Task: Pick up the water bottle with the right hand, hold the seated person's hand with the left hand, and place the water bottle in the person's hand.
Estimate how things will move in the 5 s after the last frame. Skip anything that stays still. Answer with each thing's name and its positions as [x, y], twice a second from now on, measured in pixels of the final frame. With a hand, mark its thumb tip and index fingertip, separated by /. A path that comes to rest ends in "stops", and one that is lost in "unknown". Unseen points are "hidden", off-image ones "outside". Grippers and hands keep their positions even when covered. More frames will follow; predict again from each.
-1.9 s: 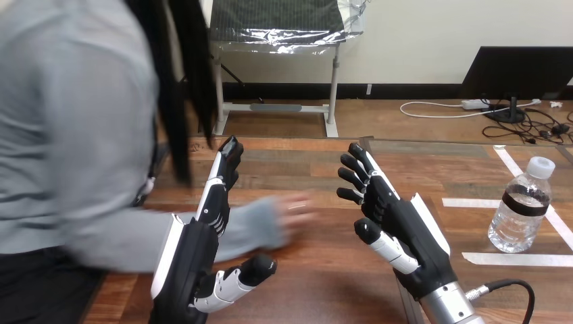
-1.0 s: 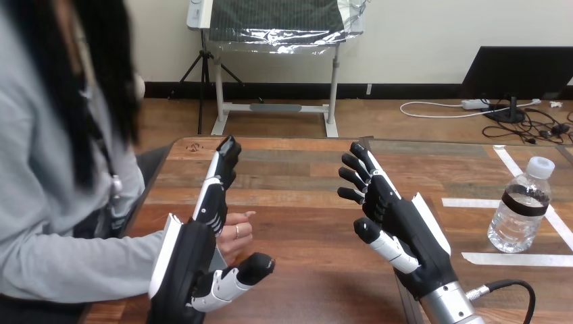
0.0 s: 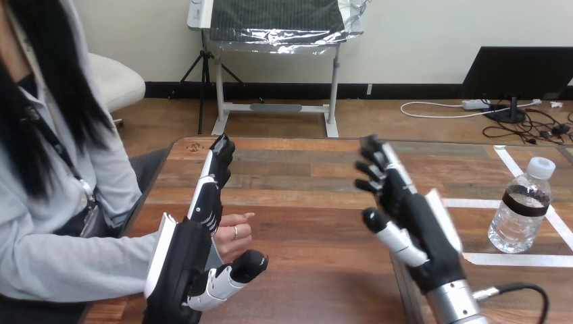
left robot hand: [264, 260]/[224, 136] [264, 259]/[223, 135] [263, 259]/[223, 135] [261, 258]/[221, 134] [260, 258]/[221, 134] [258, 258]/[219, 134] [256, 258]/[219, 134] [255, 258]/[217, 134] [252, 258]/[214, 132] [253, 259]/[211, 132] [254, 260]/[209, 132]
right robot hand: [366, 213]/[368, 138] [405, 195]/[436, 127] [448, 177]/[505, 114] [475, 168]/[560, 100] [483, 166]/[572, 101] [505, 161]/[572, 106] [508, 163]/[572, 113] [511, 165]/[572, 122] [516, 165]/[572, 133] [517, 166]/[572, 148] [516, 170]/[572, 165]

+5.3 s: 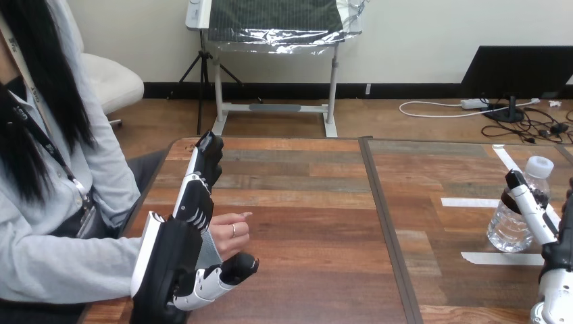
clear water bottle with white cap: [521, 208] [521, 208] [521, 208] [520, 207] [519, 207] [519, 207] [516, 207] [509, 209] [505, 211] [501, 211] [495, 204]
left robot hand: [256, 261]/[210, 132] [252, 261]/[209, 132] [255, 264]/[209, 132] [256, 268]/[208, 132] [253, 272]/[205, 133] [248, 279]/[200, 136] [246, 287]/[197, 139] [238, 292]/[190, 140] stops
right robot hand: [511, 175]/[572, 177] [502, 179]/[564, 186] [491, 182]/[556, 189] [486, 183]/[553, 190] [483, 183]/[553, 190] [480, 185]/[552, 189] [475, 189]/[549, 187] [474, 198]/[537, 190] [477, 195]/[513, 190] [475, 191]/[498, 190] [472, 183]/[492, 182]

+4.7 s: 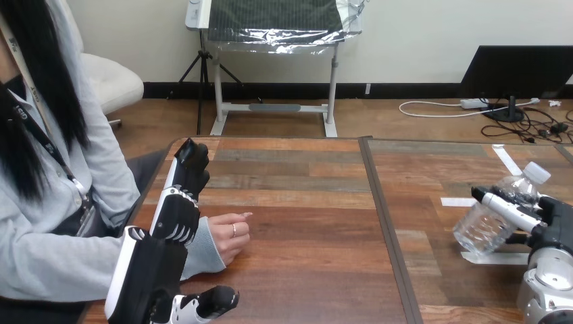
clear water bottle with white cap: [499, 210] [492, 199] [483, 185] [470, 172] [454, 166] [437, 160] [426, 154] [422, 150] [422, 144] [423, 138] [425, 130]
left robot hand: [236, 296]/[191, 140] [238, 296]/[191, 139] [242, 291]/[191, 137] [248, 278]/[194, 134] [232, 277]/[194, 144] [216, 276]/[193, 154] [201, 275]/[192, 164] [187, 272]/[192, 173] [184, 278]/[196, 189] [189, 290]/[202, 209] [194, 297]/[204, 222]
right robot hand: [474, 191]/[495, 190] [470, 178]/[489, 177] [464, 164]/[481, 163] [451, 153]/[467, 151] [433, 150]/[449, 145] [415, 147]/[430, 139] [402, 144]/[417, 133] [398, 142]/[413, 129] [398, 137]/[412, 123] [399, 131]/[412, 117] [401, 125]/[414, 111]
human hand with ring: [252, 214]/[247, 237] [252, 214]/[247, 237] [252, 214]/[247, 237] [252, 214]/[247, 237] [252, 215]/[247, 238] [252, 215]/[246, 239] [252, 216]/[247, 239] [254, 216]/[248, 238] [256, 217]/[250, 239] [258, 220]/[251, 239] [262, 223]/[253, 241]

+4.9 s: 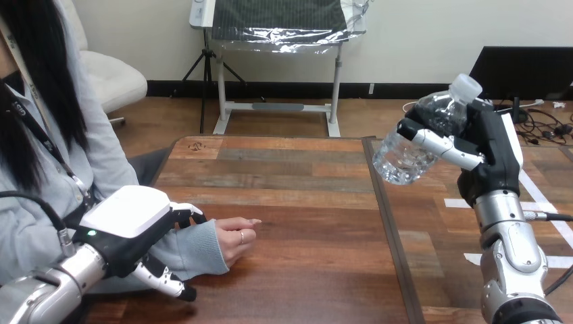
clear water bottle with white cap: [424, 132] [429, 126] [433, 120] [437, 114] [440, 110] [439, 112] [429, 123] [412, 143] [393, 163] [372, 180] [349, 194]
left robot hand: [194, 296]/[205, 221] [193, 298]/[199, 225] [192, 299]/[195, 228] [194, 297]/[198, 225] [194, 294]/[201, 223] [191, 286]/[201, 222] [190, 283]/[197, 225] [191, 286]/[196, 232] [191, 290]/[196, 236] [192, 294]/[197, 238] [196, 295]/[203, 235]
right robot hand: [400, 126]/[413, 112] [405, 121]/[417, 105] [409, 115]/[422, 99] [412, 109]/[426, 92] [415, 106]/[428, 89] [413, 106]/[426, 90] [404, 118]/[416, 103] [388, 137]/[401, 123] [367, 157]/[381, 144] [345, 176]/[359, 164] [321, 191]/[336, 178]
human hand with ring: [261, 221]/[252, 240] [266, 229]/[255, 243] [270, 235]/[257, 246] [272, 233]/[260, 243] [273, 233]/[262, 243] [274, 235]/[263, 244] [275, 238]/[264, 248] [274, 248]/[263, 257] [274, 255]/[263, 264] [276, 255]/[265, 265] [281, 240]/[274, 260]

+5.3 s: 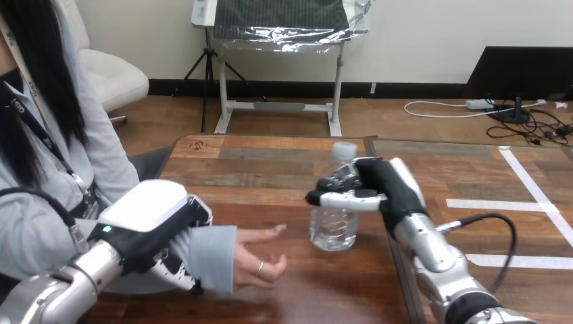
clear water bottle with white cap: [338, 199] [323, 203] [313, 205] [300, 205] [287, 203] [283, 200] [285, 195] [288, 192] [291, 185] [295, 182] [293, 170]
left robot hand: [201, 291]/[208, 229] [206, 282]/[214, 219] [210, 276]/[218, 213] [213, 272]/[220, 211] [215, 270]/[221, 211] [214, 272]/[221, 212] [215, 270]/[223, 211] [217, 268]/[225, 209] [221, 262]/[228, 203] [224, 258]/[230, 200] [233, 248]/[242, 180]
right robot hand: [308, 197]/[323, 183] [293, 203]/[308, 188] [283, 206]/[297, 190] [272, 208]/[284, 191] [259, 207]/[270, 190] [257, 204]/[266, 188] [261, 199]/[269, 183] [261, 196]/[270, 179] [264, 190]/[272, 173] [268, 186]/[277, 168] [266, 176]/[275, 147]
human hand with ring: [285, 226]/[283, 256] [292, 216]/[297, 249] [298, 223]/[307, 251] [302, 236]/[309, 257] [303, 240]/[307, 259] [302, 241]/[304, 250] [301, 235]/[307, 244] [298, 234]/[301, 238] [299, 233]/[303, 231] [302, 233]/[306, 227] [304, 221]/[308, 214]

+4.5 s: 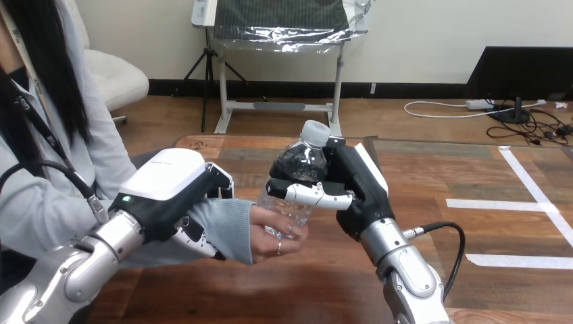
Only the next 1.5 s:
clear water bottle with white cap: [295, 182] [293, 170] [290, 158] [287, 146]
left robot hand: [224, 258]/[230, 200] [233, 248]/[242, 180] [243, 239]/[254, 160] [249, 239]/[257, 133]
right robot hand: [268, 186]/[277, 168] [266, 176]/[275, 147] [264, 167]/[273, 125] [288, 143]/[300, 96]
human hand with ring: [302, 233]/[306, 227] [304, 221]/[308, 214] [307, 209]/[309, 201] [308, 195]/[310, 189]

